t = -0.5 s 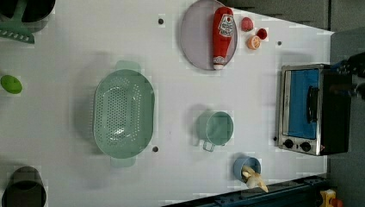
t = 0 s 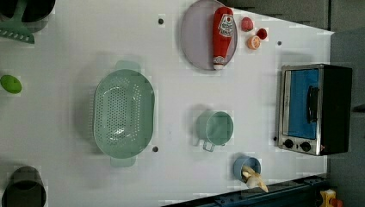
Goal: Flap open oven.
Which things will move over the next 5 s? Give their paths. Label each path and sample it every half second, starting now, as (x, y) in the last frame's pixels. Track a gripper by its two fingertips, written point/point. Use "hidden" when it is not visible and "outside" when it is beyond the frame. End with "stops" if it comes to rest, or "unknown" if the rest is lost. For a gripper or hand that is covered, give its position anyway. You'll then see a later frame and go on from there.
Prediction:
blue oven door with black handle: (302, 103) (302, 103) (302, 103) (302, 103) (302, 103) (302, 103) (302, 103) (301, 103) (292, 103) (282, 102) (273, 102)
robot gripper: (352, 108)/(352, 110) (344, 114)/(345, 117) (336, 121)/(337, 123) (329, 123)/(329, 126) (322, 119)/(322, 122) (316, 111)/(316, 114) (311, 106)/(311, 109) (309, 105)/(309, 108) (290, 102)/(290, 105) (272, 100)/(272, 103) (254, 98)/(254, 102)

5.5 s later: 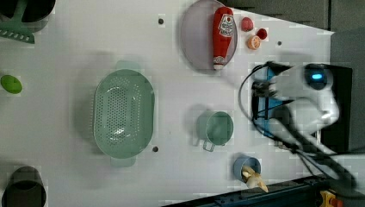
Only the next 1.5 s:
robot gripper: (255, 86)/(255, 89) (293, 73)/(292, 76) (318, 102)/(318, 105) (338, 109)/(338, 112)

